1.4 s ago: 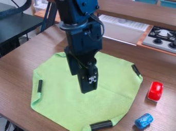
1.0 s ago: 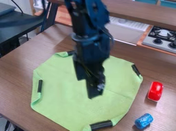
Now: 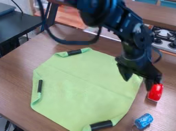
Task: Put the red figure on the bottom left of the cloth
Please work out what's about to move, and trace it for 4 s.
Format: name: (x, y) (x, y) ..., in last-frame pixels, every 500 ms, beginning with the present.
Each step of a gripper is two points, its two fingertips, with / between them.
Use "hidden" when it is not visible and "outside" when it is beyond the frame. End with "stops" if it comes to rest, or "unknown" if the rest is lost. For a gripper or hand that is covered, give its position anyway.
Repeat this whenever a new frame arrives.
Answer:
red and white toy figure: (155, 92) (155, 92) (156, 90) (157, 89) (157, 85) (117, 70) (67, 66) (57, 74) (52, 81)
black robot gripper: (127, 81)/(149, 91) (134, 88)/(157, 95) (145, 90)/(169, 96) (149, 89)/(171, 94) (149, 86)/(167, 90) (109, 72)/(128, 74) (60, 68)/(78, 69) (50, 77)/(67, 76) (44, 83)/(60, 81)

